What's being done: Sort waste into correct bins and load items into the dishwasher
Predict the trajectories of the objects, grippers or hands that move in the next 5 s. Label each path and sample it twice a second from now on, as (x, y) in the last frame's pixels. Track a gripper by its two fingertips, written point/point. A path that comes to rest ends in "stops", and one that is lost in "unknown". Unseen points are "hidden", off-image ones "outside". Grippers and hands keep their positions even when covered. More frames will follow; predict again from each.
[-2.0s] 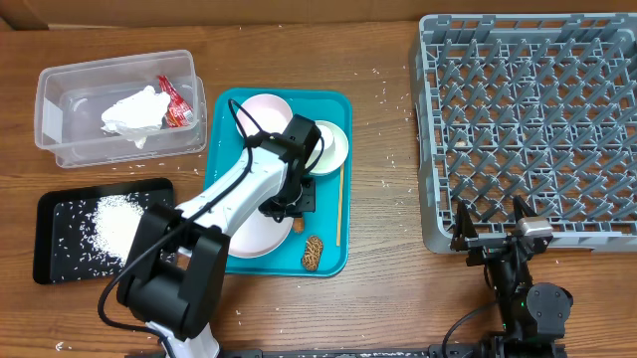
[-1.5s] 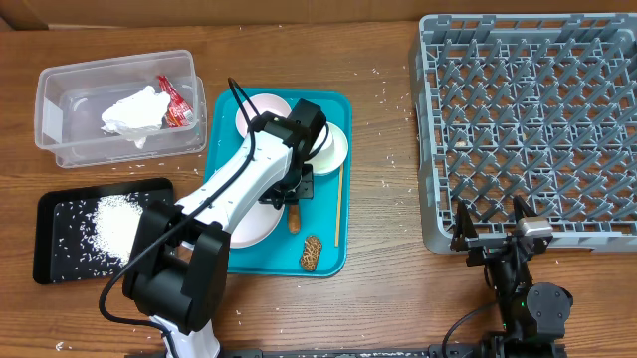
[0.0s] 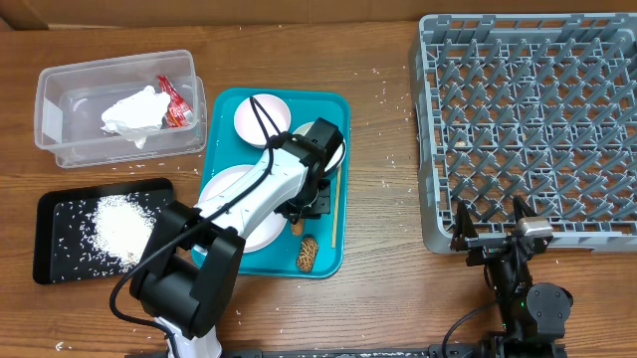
large white plate: (243, 209) (244, 209) (244, 209) (244, 210) (245, 212) (239, 192) (202, 175) (154, 174) (119, 167) (102, 161) (93, 162)
robot's left gripper: (301, 214)/(309, 214) (302, 198)/(312, 199) (279, 199)/(290, 199) (280, 214)/(289, 213) (288, 220)/(288, 220) (286, 192)/(286, 192) (238, 151)/(238, 151) (166, 139)/(166, 139) (121, 132)/(122, 132) (87, 132)/(87, 132) (76, 139)/(76, 139)

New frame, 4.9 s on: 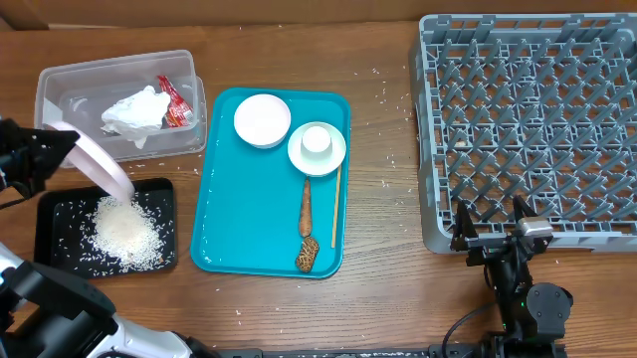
large white plate: (92, 161) (101, 163) (126, 158) (219, 162) (234, 179) (243, 187) (252, 195) (255, 202) stops
robot's left gripper: (76, 136)/(76, 136) (82, 137)/(82, 136) (120, 134)/(120, 134) (236, 146)/(236, 145) (275, 169)/(276, 169) (288, 183)/(288, 183) (296, 196)/(296, 196) (294, 201)/(307, 201) (303, 164)/(315, 165) (294, 103)/(343, 101) (289, 91)/(338, 89)

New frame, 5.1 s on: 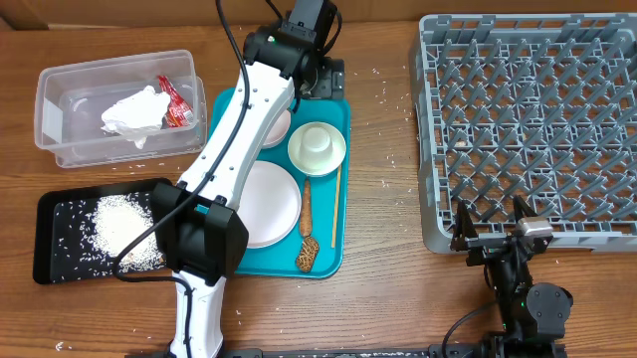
robot's left gripper: (282, 86)/(331, 85) (251, 76)/(292, 71) (252, 91)/(299, 86) (263, 118)/(310, 113) (268, 143)/(320, 142) (300, 196)/(352, 213) (289, 232)/(338, 245) (293, 246)/(334, 258) (288, 253)/(326, 264) (296, 253)/(321, 261) (299, 252)/(315, 257)

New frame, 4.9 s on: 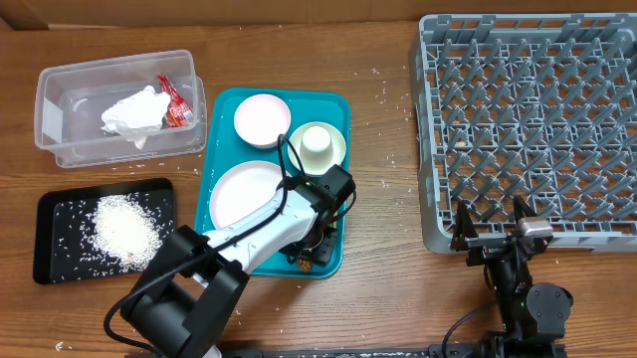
brown patterned food piece: (308, 254) (301, 261) (280, 210) hidden (119, 206) (110, 226) (110, 230) (109, 234) stops
robot's left gripper: (299, 252)/(317, 258) (294, 259)/(309, 263) (272, 207)/(289, 208) (167, 193)/(183, 185) (109, 213)/(121, 199) (103, 238)/(114, 222) (132, 217)/(146, 199) (255, 185)/(279, 179) (309, 216)/(332, 218) (294, 213)/(317, 216) (302, 213)/(326, 216)

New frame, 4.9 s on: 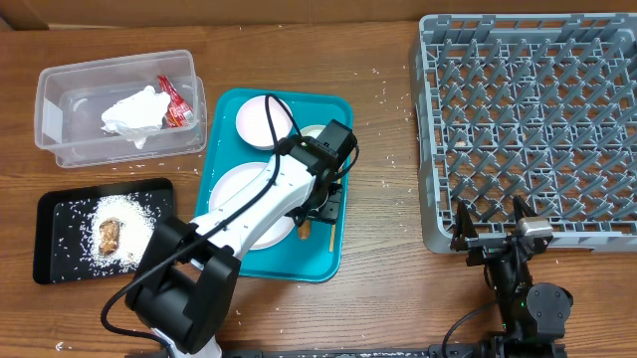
carrot: (305, 211) (305, 211) (305, 211) (310, 211) (315, 212) (317, 212) (317, 213) (313, 219) (298, 187) (187, 163) (121, 186)
robot's left gripper: (302, 211)/(326, 215) (301, 218)/(323, 222) (300, 218)/(322, 222) (301, 222)/(321, 226) (305, 222)/(324, 225) (306, 214)/(328, 216) (306, 219)/(324, 220) (307, 230)/(318, 231) (298, 200)/(310, 201) (178, 167)/(190, 162) (115, 204)/(125, 195)

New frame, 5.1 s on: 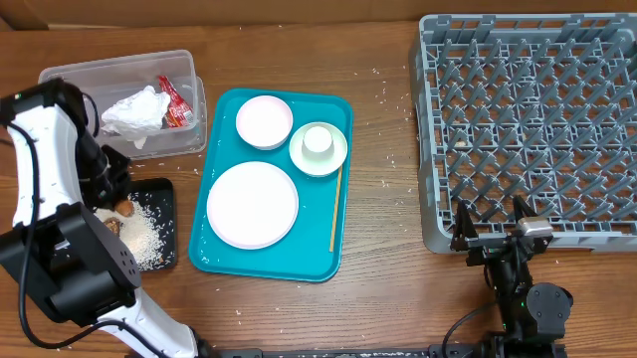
carrot: (111, 193) (145, 229) (151, 237) stops
robot's left gripper: (117, 211)/(126, 202) (125, 221)/(135, 210) (123, 213)/(133, 202) (156, 149)/(208, 126) (121, 151)/(169, 117) (105, 161)/(145, 119) stops
robot's right gripper: (461, 202)/(514, 197) (461, 202)/(514, 197) (461, 202)/(514, 197) (461, 202)/(514, 197) (461, 202)/(514, 197) (447, 217)/(494, 188) (509, 216)/(544, 182) (420, 90)/(450, 70) (302, 118)/(349, 108) (298, 126)/(345, 119) (297, 138)/(342, 133)

